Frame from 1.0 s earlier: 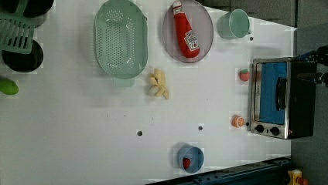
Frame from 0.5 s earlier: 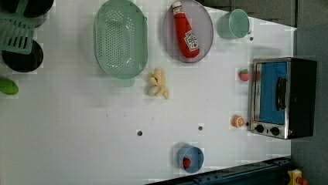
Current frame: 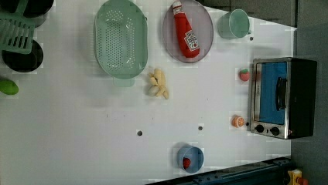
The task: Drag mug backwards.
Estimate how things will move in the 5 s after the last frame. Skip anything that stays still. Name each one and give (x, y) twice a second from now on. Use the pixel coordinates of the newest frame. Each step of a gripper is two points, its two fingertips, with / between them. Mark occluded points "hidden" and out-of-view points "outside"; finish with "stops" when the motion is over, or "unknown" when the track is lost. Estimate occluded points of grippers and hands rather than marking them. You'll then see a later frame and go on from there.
green mug: (234, 24) (234, 24) (234, 24) (234, 24) (233, 25) (231, 29) (231, 31) (231, 41) (230, 57) (227, 74) (225, 90)
black robot gripper: outside (270, 44)/(284, 66) (261, 27)/(268, 50) (256, 25)/(260, 48) (235, 29)/(236, 51) (229, 36)/(224, 55) (231, 40)/(227, 49) (231, 51)/(228, 58) (230, 69)/(229, 75) (227, 86)/(227, 91) (224, 101)/(224, 106)

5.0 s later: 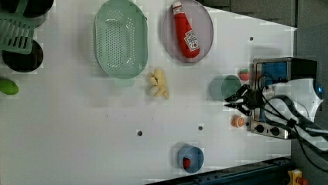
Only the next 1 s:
green mug: (226, 88) (224, 102) (223, 109)
black robot gripper: (224, 100)/(224, 105) (223, 113)/(223, 119) (224, 120)/(226, 128)

